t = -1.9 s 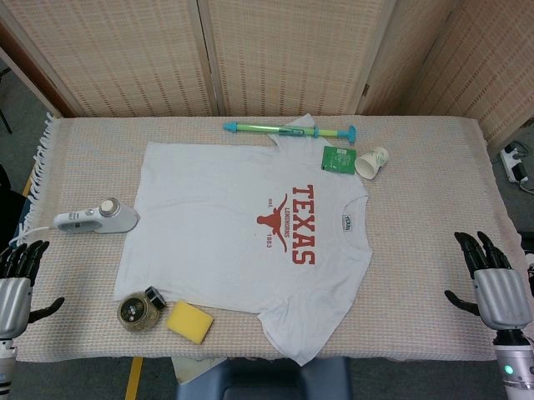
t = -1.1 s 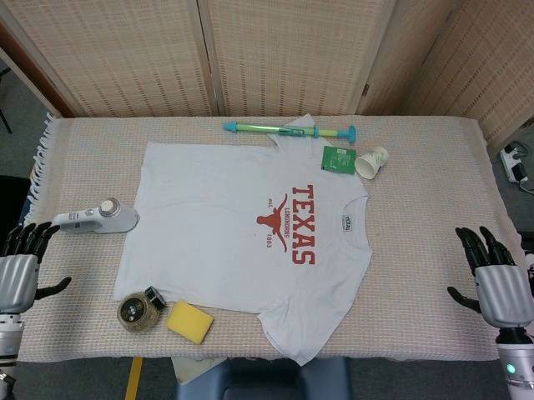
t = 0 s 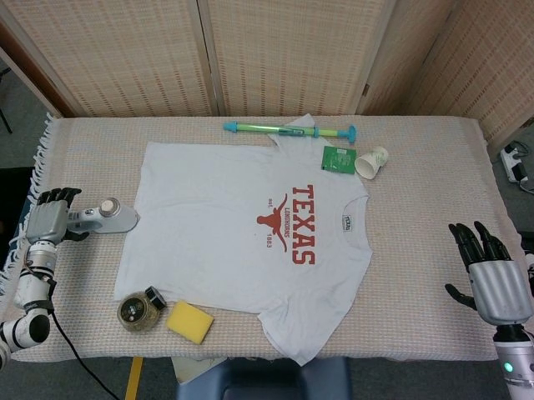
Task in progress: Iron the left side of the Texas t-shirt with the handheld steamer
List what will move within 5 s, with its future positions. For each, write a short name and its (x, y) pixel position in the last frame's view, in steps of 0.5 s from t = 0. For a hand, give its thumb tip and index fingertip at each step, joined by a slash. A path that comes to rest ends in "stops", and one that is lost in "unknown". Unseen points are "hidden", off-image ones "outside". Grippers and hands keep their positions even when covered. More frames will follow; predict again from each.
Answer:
white handheld steamer: (98, 218) (98, 218) (99, 220) (105, 218) (131, 215) (172, 222) (204, 229) (193, 225) (140, 207) (187, 213) (181, 207)
left robot hand: (88, 233)/(81, 191) (88, 223)/(83, 193) (93, 225)/(88, 204) (101, 224)/(98, 207) (125, 221)/(126, 203) (164, 225)/(169, 208) (197, 231)/(204, 215) (188, 227)/(194, 212) (135, 211)/(135, 195) (182, 217)/(186, 200) (178, 212)/(180, 195)
right robot hand: (446, 286)/(450, 225) (447, 286)/(451, 226) (447, 288)/(451, 227) (445, 288)/(449, 227) (422, 291)/(418, 236) (369, 297)/(348, 259) (338, 301)/(310, 277) (339, 302)/(311, 277) (338, 302)/(310, 279) (341, 302)/(314, 278) (342, 302)/(315, 277)

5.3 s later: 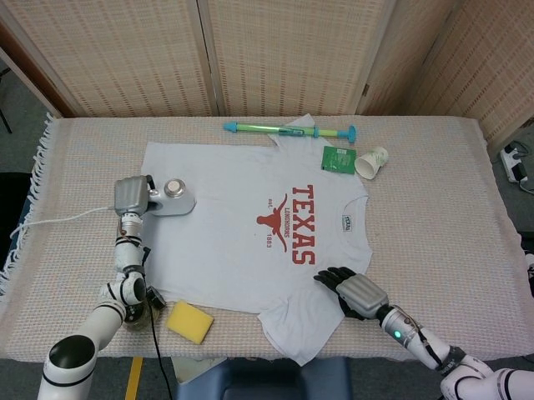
white handheld steamer: (157, 199) (140, 203) (189, 229) (187, 235) (147, 224) (139, 220) (191, 236) (189, 238) (149, 232) (97, 217) (90, 218)
left robot hand: (156, 205)/(154, 188) (138, 208)/(135, 191) (184, 233)/(188, 216) (182, 238)/(187, 222) (142, 228)/(144, 212) (134, 223)/(134, 206) (183, 239)/(188, 223) (181, 241)/(187, 225) (141, 235)/(143, 219) (90, 222)/(87, 206) (84, 223)/(77, 201)

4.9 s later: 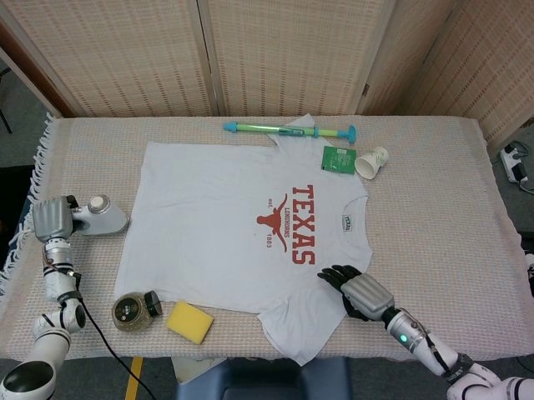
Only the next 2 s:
white handheld steamer: (88, 217) (98, 223) stops
left robot hand: (82, 223)/(77, 207) (92, 226)/(80, 180) (89, 229)/(75, 184) (66, 251)/(48, 202) (48, 279)/(25, 227)
right robot hand: (345, 302)/(318, 274) (345, 301)/(318, 274) (348, 300)/(320, 273) (360, 292)/(341, 252) (399, 295)/(404, 237)

